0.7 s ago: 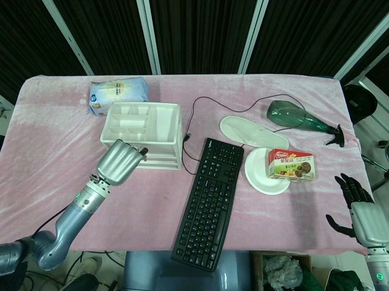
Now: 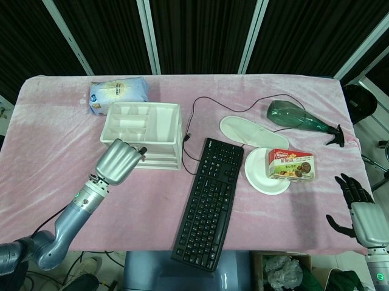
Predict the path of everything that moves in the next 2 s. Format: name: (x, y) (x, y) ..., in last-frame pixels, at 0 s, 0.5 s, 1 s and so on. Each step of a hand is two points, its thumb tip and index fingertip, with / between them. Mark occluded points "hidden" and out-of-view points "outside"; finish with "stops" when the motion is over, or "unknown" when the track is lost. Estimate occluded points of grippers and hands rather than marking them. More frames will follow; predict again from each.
left hand: (132, 165)/(145, 149) (131, 165)/(144, 149) (128, 165)/(139, 148) (122, 168)/(132, 150) (116, 173)/(123, 155)

